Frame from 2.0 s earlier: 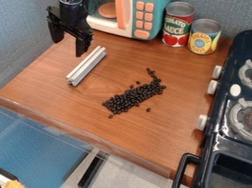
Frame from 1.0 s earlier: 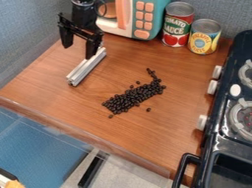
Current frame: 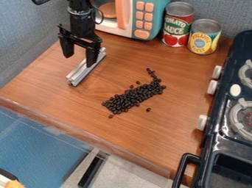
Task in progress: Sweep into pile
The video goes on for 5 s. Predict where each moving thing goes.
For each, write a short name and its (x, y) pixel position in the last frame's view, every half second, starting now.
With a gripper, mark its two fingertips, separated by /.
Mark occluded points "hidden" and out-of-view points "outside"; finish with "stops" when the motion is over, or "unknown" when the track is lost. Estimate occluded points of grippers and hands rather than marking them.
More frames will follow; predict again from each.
silver aluminum bar: (86, 66) (86, 66) (83, 68) (76, 70) (71, 73) (72, 89) (75, 100) (83, 101) (93, 96) (102, 92) (109, 89)
dark coffee beans: (135, 96) (135, 96) (135, 96) (135, 96) (135, 96) (135, 96) (135, 96) (135, 96) (136, 96) (137, 96) (140, 95)
black robot gripper: (68, 57)/(89, 67) (72, 63)/(90, 71) (73, 69)/(87, 75) (68, 73)/(80, 77) (63, 78)/(76, 80) (64, 94)/(79, 95) (67, 106)/(84, 105) (75, 107)/(91, 104) (86, 103)/(101, 99) (97, 99)/(110, 95) (104, 95)/(116, 91)

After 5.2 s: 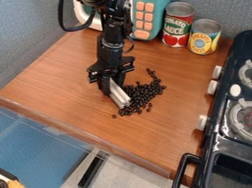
silver aluminum bar: (111, 87) (123, 83) (135, 77) (137, 75) (126, 76) (114, 76) (105, 83) (100, 98) (96, 100) (96, 99) (97, 99)
dark coffee beans: (142, 95) (147, 94) (154, 91) (156, 90) stops
black robot gripper: (106, 94)/(119, 89) (118, 89)/(130, 84) (131, 84)/(143, 78) (133, 83)/(145, 77) (121, 84)/(134, 79) (108, 85)/(123, 80) (99, 92)/(114, 88) (94, 105)/(108, 102) (89, 107)/(104, 103) stops

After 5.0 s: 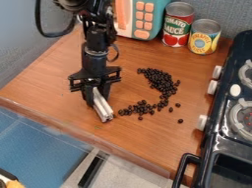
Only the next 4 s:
silver aluminum bar: (97, 99) (107, 93) (117, 88) (126, 84) (130, 83) (129, 81) (113, 76) (99, 74) (93, 80)
black robot gripper: (90, 106)/(105, 102) (102, 101)/(115, 96) (113, 96)/(126, 90) (123, 92)/(134, 86) (126, 91)/(137, 85) (125, 89)/(137, 83) (108, 84)/(121, 79) (93, 81)/(107, 77) (86, 85)/(100, 82)

